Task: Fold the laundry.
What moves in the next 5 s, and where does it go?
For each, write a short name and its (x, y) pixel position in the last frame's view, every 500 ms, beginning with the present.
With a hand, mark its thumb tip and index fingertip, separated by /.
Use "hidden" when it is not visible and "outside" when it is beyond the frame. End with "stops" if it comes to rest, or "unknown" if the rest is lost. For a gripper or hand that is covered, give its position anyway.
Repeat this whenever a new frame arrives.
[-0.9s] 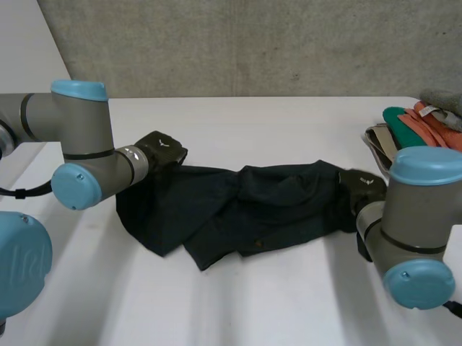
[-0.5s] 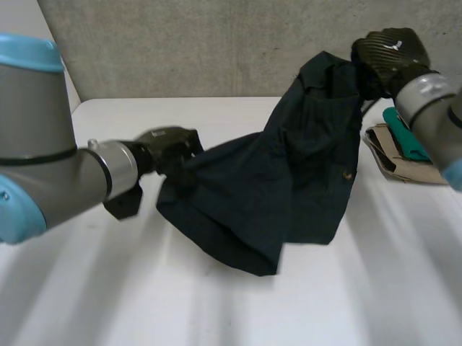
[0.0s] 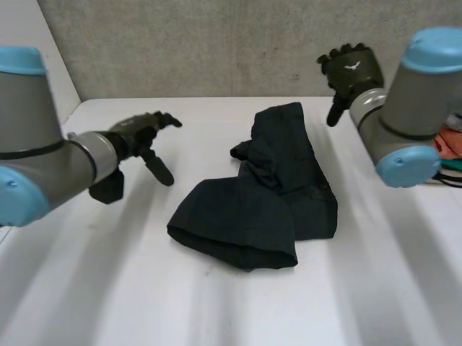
dark shorts: (260, 196) (260, 196) (245, 180) (249, 184) (251, 186) (249, 179) (254, 178) (255, 176) (241, 163) (235, 178) (237, 212)
left robot hand: (169, 182)/(180, 125) (203, 267)/(235, 208) (144, 195)/(154, 172) (137, 172)/(153, 127) (153, 209)/(178, 175) (162, 206)/(179, 188) (161, 182)/(175, 165) (157, 165)/(170, 146) (152, 182)/(162, 163) (154, 185)/(168, 163) (162, 180)/(183, 152)
right robot hand: (331, 123)/(320, 60) (328, 253)/(314, 190) (319, 226)/(308, 199) (333, 216)/(317, 163) (326, 261)/(302, 200) (311, 232)/(296, 202) (332, 205)/(318, 179) (351, 187)/(335, 159) (326, 180)/(311, 155) (326, 204)/(310, 181) (344, 250)/(325, 227)

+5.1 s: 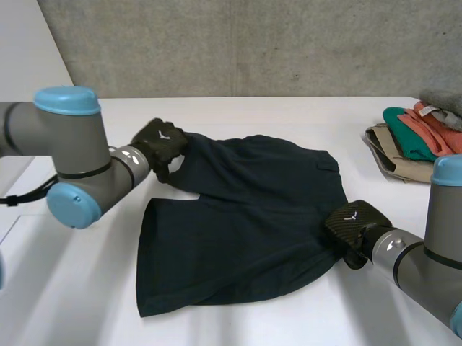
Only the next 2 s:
dark shorts: (237, 218) (235, 218) (231, 223) (230, 209) (249, 225)
left robot hand: (164, 179)/(186, 149) (172, 187)/(186, 172) (157, 185)/(172, 159) (165, 286)/(189, 244) (143, 302)/(175, 264)
right robot hand: (348, 259)/(328, 236) (348, 259)/(328, 236) (340, 259)/(318, 231) (334, 214)/(323, 193) (367, 276)/(342, 252)

